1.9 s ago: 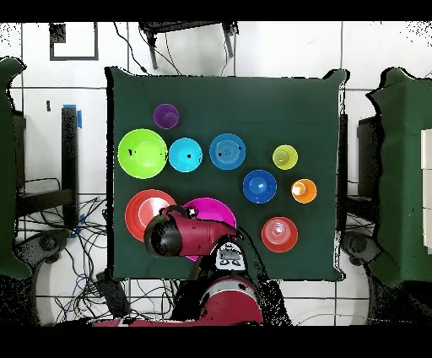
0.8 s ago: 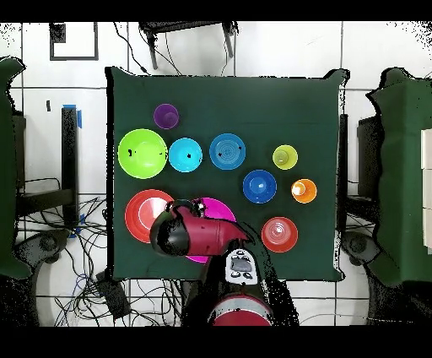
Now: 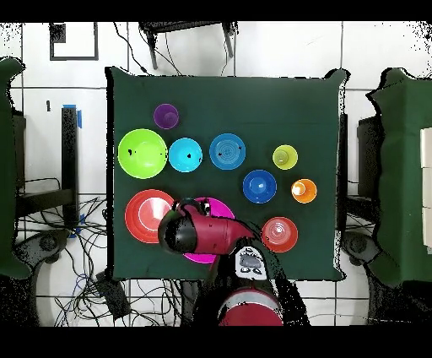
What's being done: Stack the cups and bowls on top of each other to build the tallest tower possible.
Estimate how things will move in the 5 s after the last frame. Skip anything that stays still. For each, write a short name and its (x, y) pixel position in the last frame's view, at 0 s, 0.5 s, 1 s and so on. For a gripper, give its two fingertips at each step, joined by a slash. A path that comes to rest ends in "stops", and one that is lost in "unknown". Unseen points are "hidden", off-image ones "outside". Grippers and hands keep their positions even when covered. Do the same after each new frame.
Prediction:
gripper: (191, 200)/(204, 199) (190, 194)/(203, 194) (190, 194)/(203, 194) (189, 192)/(203, 192) (189, 186)/(204, 186) (192, 174)/(206, 174) (192, 176)/(205, 175) (189, 176)/(202, 175) (194, 169)/(207, 169) stops

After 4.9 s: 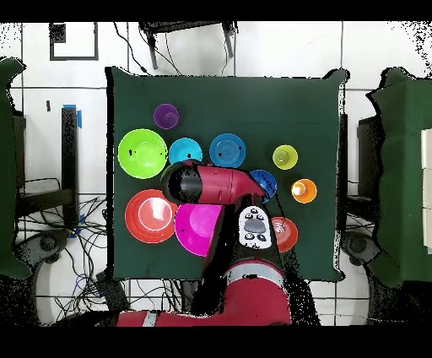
gripper: (194, 167)/(207, 167) (193, 167)/(206, 167) (193, 165)/(206, 164) (193, 163)/(206, 163) (196, 160)/(210, 160) (201, 156)/(214, 156) (203, 151)/(216, 151) (216, 134)/(230, 135) (220, 120)/(234, 121) (207, 124)/(220, 124) (200, 126)/(213, 125)

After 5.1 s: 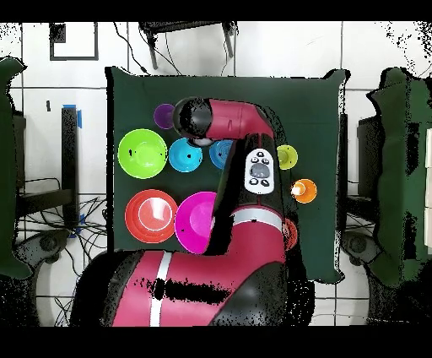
gripper: (203, 127)/(217, 127) (224, 126)/(237, 127) (221, 115)/(235, 116) (210, 117)/(223, 117) (209, 126)/(222, 126) (209, 135)/(222, 135) (207, 142)/(219, 142) (204, 155)/(216, 155) (204, 161)/(216, 161) stops

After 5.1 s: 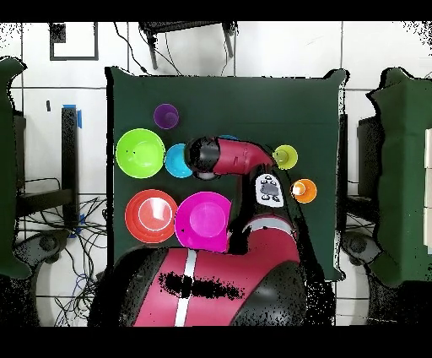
gripper: (203, 163)/(215, 163) (202, 165)/(215, 165) (203, 160)/(216, 160) (202, 161)/(215, 161) (202, 159)/(215, 159) (203, 155)/(216, 156) (205, 154)/(218, 154) (214, 153)/(228, 154) (219, 151)/(233, 152) (219, 151)/(233, 152) (224, 149)/(237, 150)

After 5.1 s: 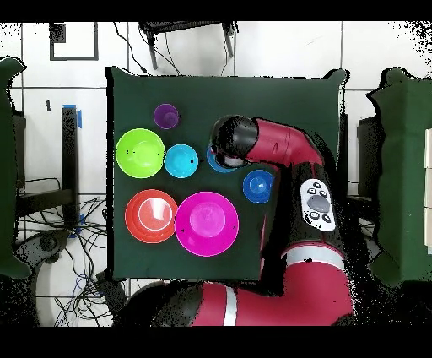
gripper: (226, 148)/(240, 149) (237, 146)/(251, 148) (242, 145)/(255, 148) (238, 144)/(252, 146) (237, 143)/(251, 146) (242, 144)/(256, 145) (250, 134)/(264, 135) (267, 128)/(281, 130) (271, 128)/(285, 130) (267, 127)/(281, 129) (263, 128)/(277, 130)

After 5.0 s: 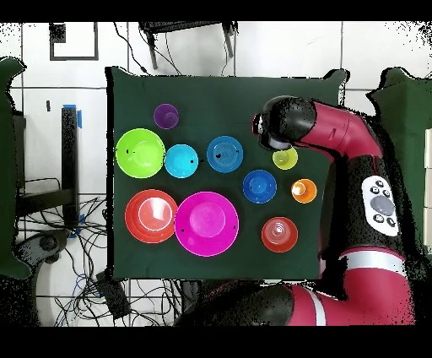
gripper: (263, 128)/(277, 130) (258, 131)/(272, 134) (259, 134)/(273, 136) (262, 135)/(276, 137) (268, 145)/(283, 147) (272, 156)/(286, 158) (265, 157)/(279, 158) (259, 154)/(273, 156) (258, 154)/(272, 155) (257, 152)/(271, 153) (259, 149)/(273, 151)

